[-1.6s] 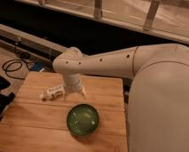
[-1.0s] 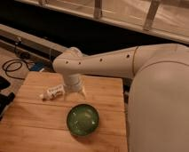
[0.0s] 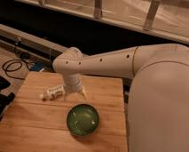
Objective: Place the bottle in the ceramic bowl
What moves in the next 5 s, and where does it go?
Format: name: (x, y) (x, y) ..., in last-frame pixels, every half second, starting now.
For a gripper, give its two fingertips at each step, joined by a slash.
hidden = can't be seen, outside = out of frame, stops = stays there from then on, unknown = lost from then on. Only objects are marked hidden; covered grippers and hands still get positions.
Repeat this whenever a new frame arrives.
robot's right gripper: (67, 101)/(85, 99) (67, 101)/(85, 99) (58, 97)/(76, 93) (51, 92)/(69, 89) (54, 93)/(71, 91) (60, 87)/(75, 85) (57, 84)/(72, 84) (58, 87)/(74, 87) (55, 87)/(70, 88) (53, 92)/(67, 91) (52, 92)/(67, 91)

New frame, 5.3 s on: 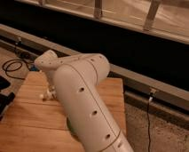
robot's right gripper: (52, 92)/(67, 91) (52, 92)/(67, 91) (53, 92)/(67, 91) (53, 92)/(68, 91) (53, 91)/(68, 90) (53, 90)/(68, 90) (49, 86)/(65, 85) (42, 81)/(59, 80) (43, 80)/(59, 80) (46, 80)/(62, 81) (47, 80)/(63, 81)

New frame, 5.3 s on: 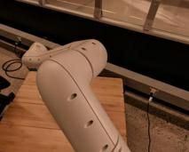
clear plastic bottle with white label: hidden hidden hidden hidden hidden hidden hidden hidden (67, 90) (68, 93) (69, 100)
robot's right gripper: (48, 82)/(64, 82) (54, 87)/(68, 87) (56, 91)/(69, 92) (58, 94)/(69, 96) (63, 96)/(64, 96) (63, 96)/(64, 96) (62, 88)/(63, 88) (62, 86)/(63, 86) (71, 83)/(72, 84) (74, 85)/(75, 85) (73, 91)/(74, 92)

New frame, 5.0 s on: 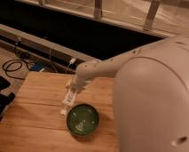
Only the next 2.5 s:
clear plastic bottle with white label: (69, 100) (75, 106) (75, 109) (80, 113) stops
robot's right gripper: (73, 91)/(74, 92) (78, 98)/(79, 98) (79, 100)/(80, 101) (86, 103)/(88, 104) (84, 102)/(90, 106) (79, 99)/(95, 108)

